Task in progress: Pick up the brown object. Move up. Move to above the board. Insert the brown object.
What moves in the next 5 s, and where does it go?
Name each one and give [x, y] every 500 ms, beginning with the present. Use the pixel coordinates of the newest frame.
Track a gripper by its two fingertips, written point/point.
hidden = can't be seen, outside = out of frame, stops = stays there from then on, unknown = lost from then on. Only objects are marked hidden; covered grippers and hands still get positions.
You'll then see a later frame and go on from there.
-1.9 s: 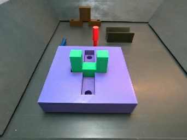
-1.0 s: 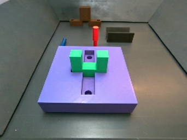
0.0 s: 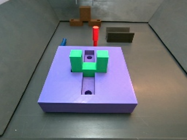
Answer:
brown T-shaped block with two holes: [85, 17] [85, 17] [85, 17] [85, 17] [85, 17] [85, 16] [85, 15] [85, 10] [86, 3] hidden hidden
gripper: [92, 4]/[77, 3] [92, 7]/[77, 5] [91, 13]/[77, 12] [92, 14]/[77, 12] [88, 13]/[81, 13] [88, 13]/[81, 13] [89, 11]/[82, 11] [88, 8]/[82, 8] outside outside outside

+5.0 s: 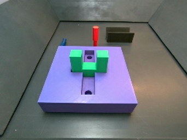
brown T-shaped block with two holes: hidden hidden hidden hidden [129, 0] [119, 1] [107, 2] [95, 3] [93, 7] [87, 18] [84, 25]
gripper: outside outside outside outside outside outside outside outside outside outside [86, 3]/outside

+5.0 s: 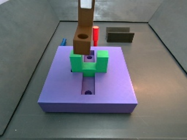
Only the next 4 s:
brown T-shaped block with two holes: [84, 25] [87, 32] [90, 40] [90, 52] [90, 62] [93, 67] [92, 67] [90, 68] [89, 71]
gripper: [86, 3]/outside [89, 14]/[91, 8] [91, 27]/[93, 20] [93, 41]/[94, 33] [91, 49]/[91, 41] [93, 54]/[93, 46] [93, 54]/[93, 46] [90, 56]/[91, 48] [89, 60]/[90, 52]

